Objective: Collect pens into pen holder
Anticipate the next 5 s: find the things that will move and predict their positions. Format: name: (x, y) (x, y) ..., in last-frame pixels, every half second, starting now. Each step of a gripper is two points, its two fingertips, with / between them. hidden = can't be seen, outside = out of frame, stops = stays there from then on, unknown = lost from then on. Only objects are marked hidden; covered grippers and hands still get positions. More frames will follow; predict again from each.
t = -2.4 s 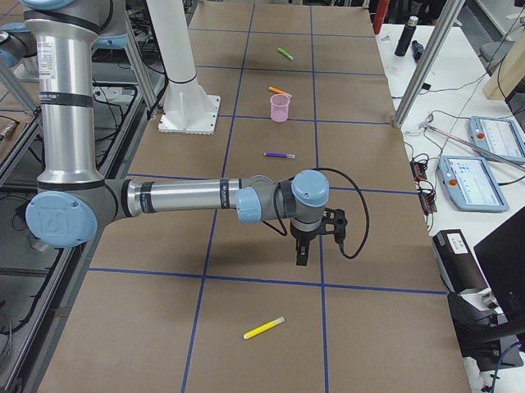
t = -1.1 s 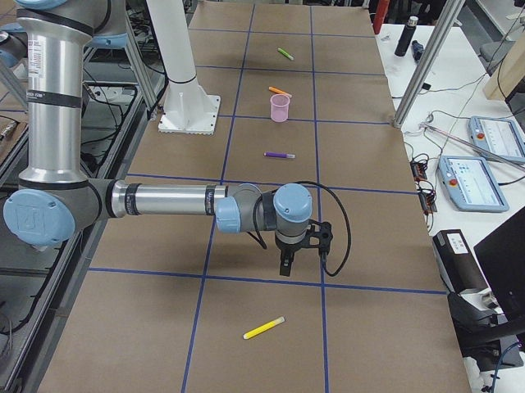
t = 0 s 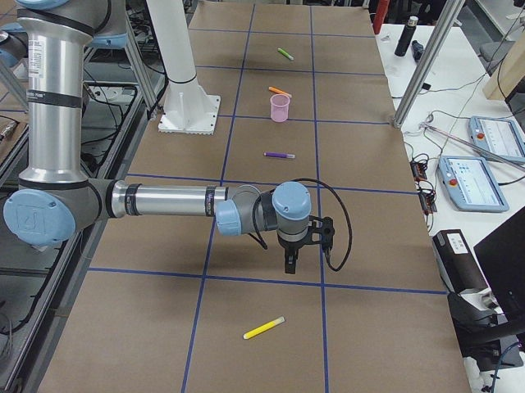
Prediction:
robot's right gripper: (293, 239)/(291, 267) (292, 237)/(293, 264) (275, 262)/(281, 288) (261, 290)/(271, 317) (265, 301)/(274, 329) (269, 305)/(276, 333) (270, 316)/(278, 341) (273, 317)/(279, 340) (271, 313)/(277, 336) (271, 317)/(275, 334) (271, 317)/(275, 332)

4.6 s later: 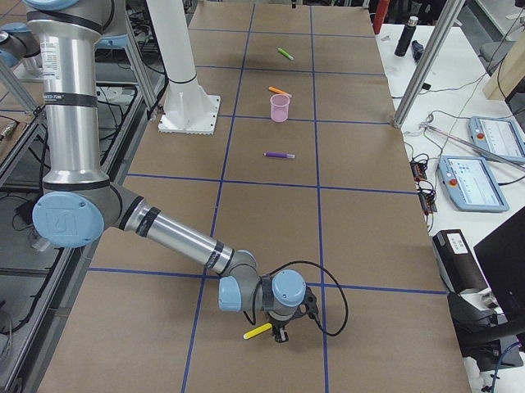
yellow pen: (264, 328) (264, 328) (266, 323) (272, 310) (279, 297) (295, 257) (302, 207) (309, 157) (306, 118) (297, 103) (288, 92)
robot's left gripper: (294, 4)/(293, 10) (294, 3)/(293, 9) (294, 3)/(293, 10) (295, 3)/(293, 9) (295, 3)/(294, 9) (300, 7)/(298, 12) (304, 26)/(301, 29) (299, 54)/(293, 59) (291, 68)/(284, 74) stops
robot's right gripper: (271, 317)/(275, 333) (271, 317)/(275, 332) (271, 321)/(273, 326) (276, 315)/(277, 320) (286, 293)/(288, 298) (304, 255)/(305, 260) (312, 205)/(312, 209) (316, 156)/(316, 160) (312, 114)/(312, 118) (297, 94)/(296, 97) (292, 90)/(292, 93)

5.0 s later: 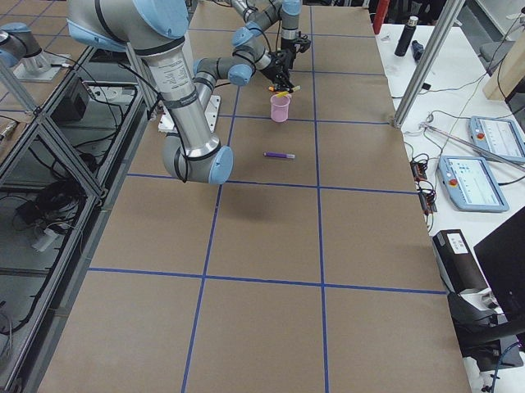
yellow pen: (288, 92) (285, 97) (283, 103) (281, 106) (281, 106) hidden hidden hidden hidden hidden hidden
orange pen: (280, 92) (280, 92) (280, 92) (280, 92) (280, 92) hidden hidden hidden hidden hidden (288, 76)
robot's left gripper: (289, 70)/(282, 77) (289, 71)/(281, 78) (284, 76)/(276, 83) (282, 81)/(275, 88) (285, 87)/(278, 94) (287, 90)/(281, 95) (287, 91)/(281, 97) (285, 94)/(282, 97) (284, 94)/(283, 96) (286, 86)/(284, 87) (293, 77)/(291, 79)
robot's right gripper: (292, 90)/(292, 93) (294, 91)/(293, 94) (292, 94)/(291, 97) (290, 85)/(287, 99) (288, 90)/(285, 107) (290, 105)/(289, 122) (291, 115)/(291, 132) (291, 115)/(292, 133) (292, 115)/(292, 133) (297, 115)/(296, 133) (301, 126)/(301, 145)

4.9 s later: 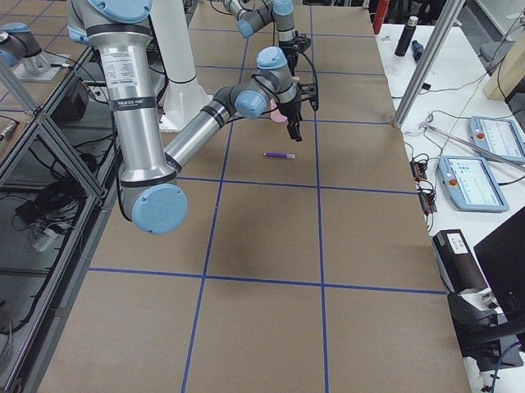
robot's left gripper: (292, 79)/(290, 80) (295, 79)/(293, 80) (285, 89)/(283, 90) (288, 89)/(286, 90) (290, 91)/(288, 93) (292, 86)/(286, 92) (294, 80)/(288, 86) (299, 68)/(296, 73) (302, 58)/(299, 64) stops
robot's right gripper: (300, 122)/(300, 141) (304, 131)/(304, 150) (307, 136)/(307, 155) (307, 139)/(308, 158) (306, 142)/(306, 161) (297, 137)/(297, 156) (288, 135)/(285, 152) (287, 144)/(284, 159) (287, 149)/(284, 162) (285, 150)/(282, 161) (284, 153)/(283, 157)

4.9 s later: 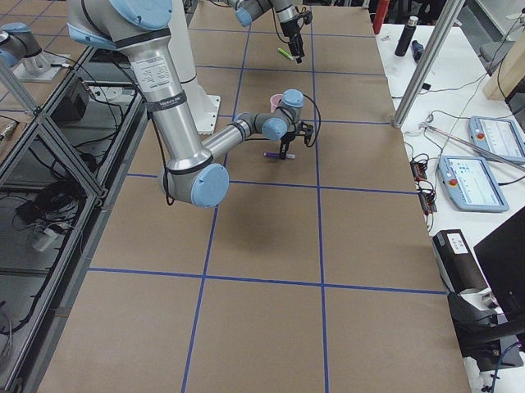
purple pen: (280, 155) (284, 145) (289, 136) (294, 117) (296, 100) (288, 98) (285, 99) (283, 100) (282, 102) (281, 104) (281, 106)
robot's left gripper: (302, 58)/(299, 64) (302, 58)/(300, 64) (306, 49)/(302, 55) (309, 40)/(303, 47) (310, 40)/(303, 48) (310, 41)/(304, 49) (310, 41)/(303, 49) (310, 41)/(303, 49) (310, 41)/(303, 50) (310, 41)/(302, 49) (302, 42)/(293, 48)
robot's right gripper: (284, 151)/(282, 159) (283, 152)/(283, 155) (292, 137)/(291, 140) (302, 114)/(301, 116) (301, 101)/(299, 104) (289, 99)/(287, 101) (288, 100)/(285, 102) (288, 101)/(286, 104) (288, 101)/(284, 104) (290, 95)/(280, 104) (292, 97)/(281, 111)

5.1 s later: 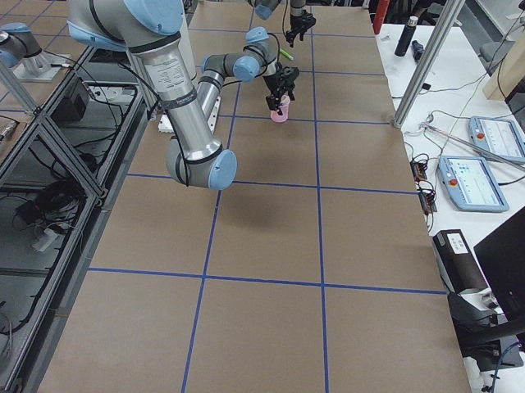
robot's left gripper: (300, 42)/(291, 48) (294, 46)/(286, 51) (295, 47)/(285, 53) (296, 49)/(286, 55) (293, 53)/(284, 58) (290, 57)/(286, 59) (288, 58)/(286, 59) (295, 59)/(293, 59) (294, 69)/(292, 70) (293, 77)/(290, 79) (286, 86)/(283, 88)
robot's right gripper: (292, 102)/(281, 115) (294, 118)/(287, 132) (298, 133)/(294, 149) (299, 138)/(294, 155) (297, 138)/(293, 155) (297, 136)/(293, 153) (298, 135)/(294, 153) (303, 135)/(299, 153) stops

